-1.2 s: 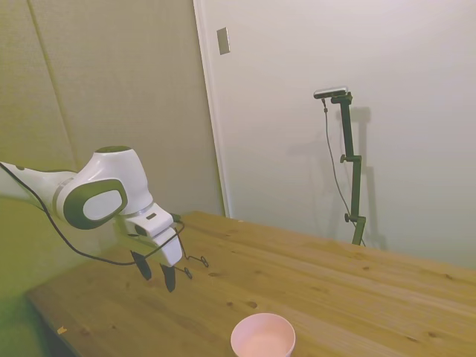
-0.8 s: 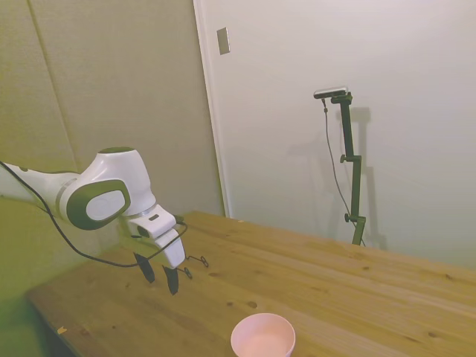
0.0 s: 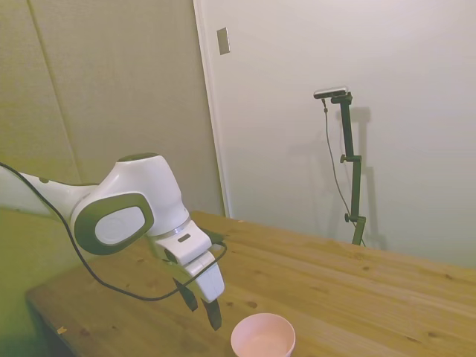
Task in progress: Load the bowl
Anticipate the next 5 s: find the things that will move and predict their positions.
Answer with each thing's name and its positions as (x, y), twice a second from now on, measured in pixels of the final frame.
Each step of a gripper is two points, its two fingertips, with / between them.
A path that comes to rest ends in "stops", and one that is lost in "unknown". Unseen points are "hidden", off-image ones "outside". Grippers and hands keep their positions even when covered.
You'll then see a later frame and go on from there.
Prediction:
pink bowl: (263, 338) (263, 338) (263, 338) (263, 338) (262, 338) (240, 296) (213, 245) (207, 243) (193, 235) (188, 235) (186, 239)
robot gripper: (193, 311)/(216, 330) (217, 315)/(240, 335) (235, 319)/(257, 339) (237, 325)/(254, 341) (242, 331)/(248, 337) (222, 289)/(225, 292) (196, 235)/(198, 237) (189, 231)/(191, 234) (176, 222)/(178, 224) (173, 221)/(175, 223) (171, 226)/(173, 228)

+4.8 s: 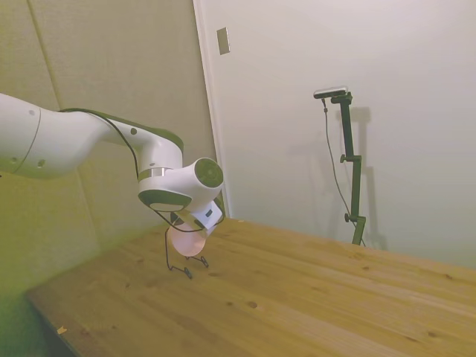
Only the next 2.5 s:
pink bowl: (187, 237) (184, 242) (183, 245) (184, 249) stops
robot gripper: (172, 224)/(174, 226) (170, 228)/(173, 231) (169, 232)/(171, 234) (169, 236)/(172, 238) (166, 235)/(172, 239) (160, 230)/(173, 239)

